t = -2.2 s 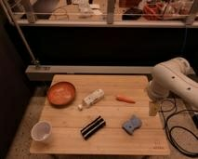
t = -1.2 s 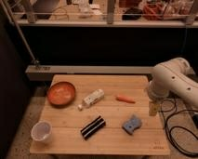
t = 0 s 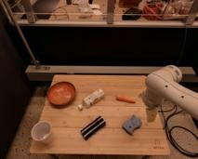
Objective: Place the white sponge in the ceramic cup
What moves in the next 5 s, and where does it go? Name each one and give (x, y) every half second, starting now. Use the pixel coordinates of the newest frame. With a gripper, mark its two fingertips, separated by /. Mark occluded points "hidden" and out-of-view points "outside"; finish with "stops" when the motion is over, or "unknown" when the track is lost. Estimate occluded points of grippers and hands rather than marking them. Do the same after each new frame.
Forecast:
robot's right gripper: (151, 121)/(142, 99) (150, 124)/(139, 102) (147, 127)/(134, 106) (145, 129)/(132, 109) (144, 130)/(130, 111) (143, 131)/(129, 112) (142, 132)/(127, 114) (141, 132)/(126, 115) (140, 132)/(126, 115) (140, 132)/(125, 116) (134, 129)/(127, 120)

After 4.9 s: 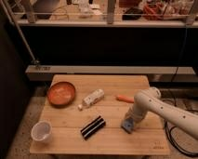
blue-gray sponge: (130, 123) (128, 121) (125, 119) (118, 118) (111, 117) (105, 117) (99, 117) (91, 117) (85, 118) (77, 118) (69, 120)
robot's right gripper: (135, 129)/(127, 120) (132, 126)/(128, 122) (128, 121)/(127, 119) (120, 118)/(119, 117) (114, 117)/(112, 116) (109, 117)/(108, 116) (102, 116)/(100, 114) (94, 117)/(92, 115) (87, 118)/(85, 116) (80, 117)/(78, 116) (71, 119)/(69, 118)

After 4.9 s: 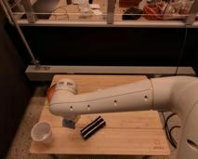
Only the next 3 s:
blue-gray sponge: (70, 120) (64, 121) (57, 123) (50, 126) (45, 126) (44, 126) (43, 126)
translucent white cup: (42, 132) (42, 132) (42, 132) (41, 132) (38, 131) stops
robot's right gripper: (72, 119)/(70, 118) (65, 120)/(63, 119) (60, 122)/(57, 121) (51, 125)/(49, 124) (47, 125)/(45, 124) (50, 126)/(38, 122) (51, 126)/(34, 121)

